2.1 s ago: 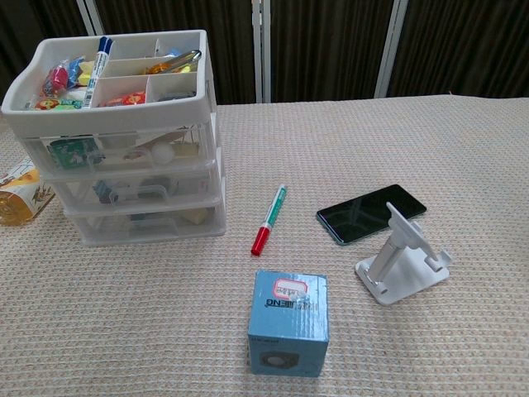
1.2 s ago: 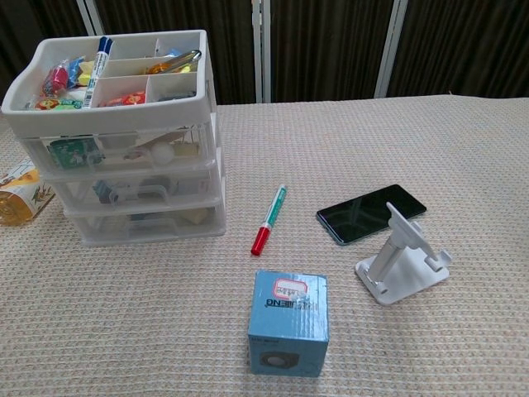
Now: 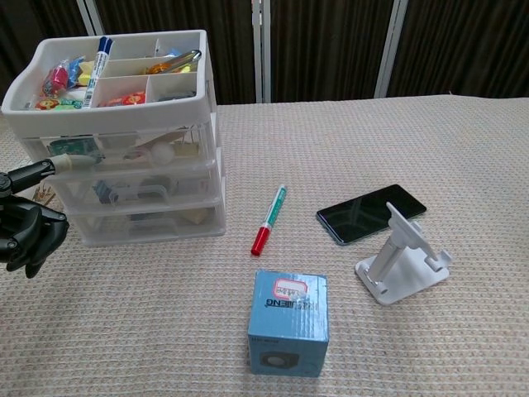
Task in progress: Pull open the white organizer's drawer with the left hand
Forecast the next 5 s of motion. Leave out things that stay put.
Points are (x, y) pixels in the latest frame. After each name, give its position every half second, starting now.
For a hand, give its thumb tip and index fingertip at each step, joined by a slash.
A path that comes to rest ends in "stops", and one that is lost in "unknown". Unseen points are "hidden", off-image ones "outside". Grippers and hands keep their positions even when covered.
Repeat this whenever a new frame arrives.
white desktop organizer: (122, 136) (122, 136) (122, 136) (123, 136) (124, 136) (123, 141) (120, 146) (116, 149) stops
clear plastic drawer: (121, 146) (121, 146) (121, 146) (122, 146) (124, 147) (122, 154) (116, 162) (111, 170) stops
crumpled white mask with black loop: hidden hidden hidden hidden (120, 142) (117, 148) (112, 155) (108, 161) stops
left robot hand: (31, 276)/(100, 160) (67, 274)/(128, 168) (89, 269)/(145, 166) (100, 267)/(154, 164) (104, 268)/(160, 164) (98, 278)/(163, 171) (81, 289)/(152, 179) (45, 298)/(126, 188) (12, 284)/(91, 161) (0, 241)/(47, 140) (0, 242)/(61, 164)

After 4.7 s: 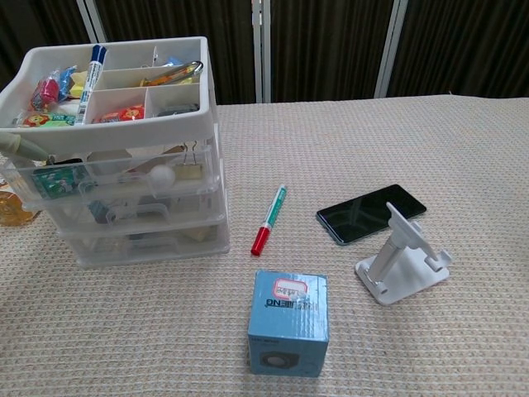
clear plastic drawer: (111, 171) (111, 171) (105, 188) (101, 202) (97, 212) (97, 212) (101, 211) stops
crumpled white mask with black loop: (108, 162) (108, 162) (97, 178) (90, 196) (82, 209) (81, 211) (84, 211) stops
left robot hand: (0, 244)/(50, 158) (0, 240)/(68, 168) (0, 250)/(42, 201) (0, 272)/(27, 238) (0, 287)/(16, 258) (0, 287)/(14, 258) (0, 261)/(28, 216) (0, 218)/(12, 166) outside (0, 153)/(0, 108) (28, 183)/(41, 146)

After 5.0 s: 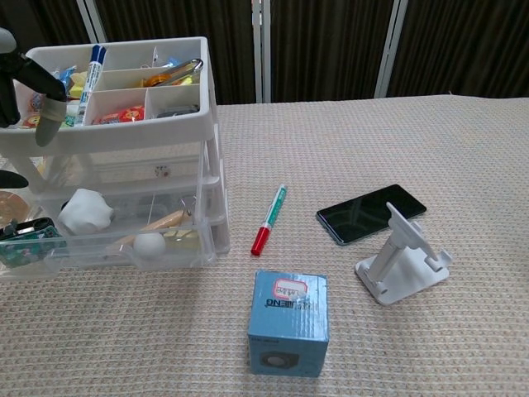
crumpled white mask with black loop: (86, 212) (86, 212) (88, 212) (92, 214) (89, 205) (81, 174) (17, 130) hidden hidden (2, 222) (2, 222)
left robot hand: (28, 183)/(41, 146) (48, 206)/(71, 170) (61, 212)/(87, 181) (76, 206)/(91, 192) (78, 190)/(84, 186) (66, 156)/(72, 151) (13, 109)/(14, 102) outside outside outside outside

